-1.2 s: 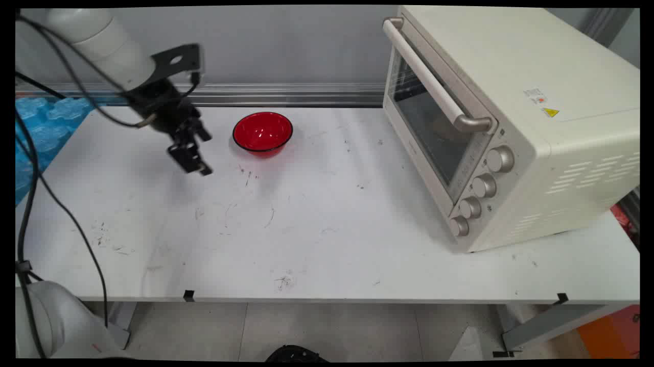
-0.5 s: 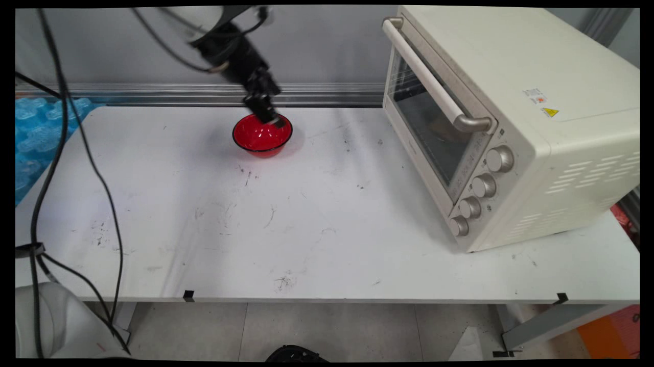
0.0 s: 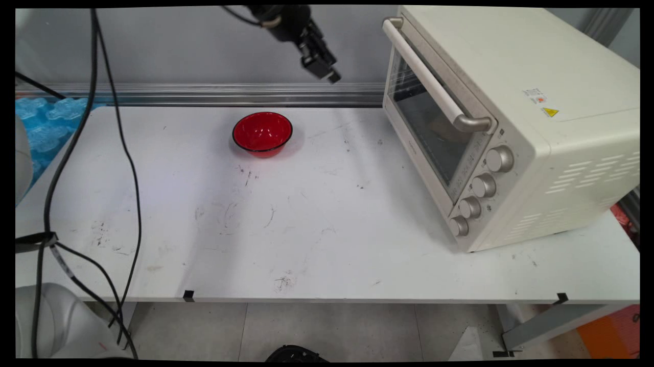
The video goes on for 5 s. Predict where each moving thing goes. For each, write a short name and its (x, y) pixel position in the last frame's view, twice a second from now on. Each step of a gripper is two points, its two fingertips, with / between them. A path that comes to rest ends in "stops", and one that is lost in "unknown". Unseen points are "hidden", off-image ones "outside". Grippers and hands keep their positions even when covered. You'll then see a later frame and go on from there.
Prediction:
oven door with handle: (432, 114) (432, 114) (432, 114) (432, 114) (432, 114) (432, 114) (428, 116) (423, 119) (416, 121) (407, 126) (399, 130)
black robot gripper: (333, 82)/(337, 77) (370, 59)/(375, 55) (408, 37)/(412, 33) (423, 43)/(427, 39) (433, 54)/(437, 50) (432, 66)/(436, 61) (423, 73)/(427, 69) (413, 81)/(417, 77) (402, 87)/(406, 83) (385, 94)/(389, 90) (370, 101)/(374, 97)

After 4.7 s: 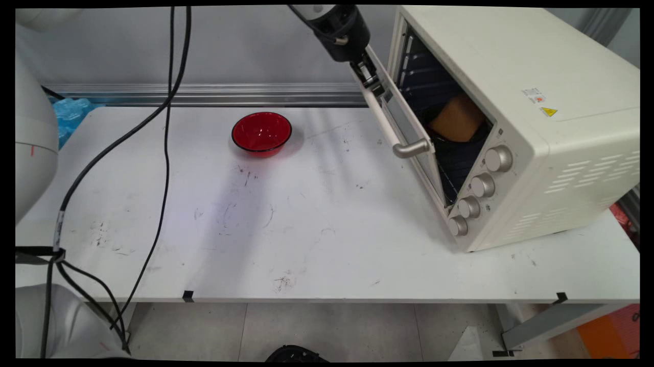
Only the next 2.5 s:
oven door with handle: (404, 127) (397, 132) (389, 136) (382, 141) (377, 147) (374, 150)
black robot gripper: (379, 97)/(383, 93) (365, 103)/(369, 99) (353, 111)/(357, 107) (343, 122)/(347, 118) (332, 135)/(336, 131) (326, 142)/(330, 138)

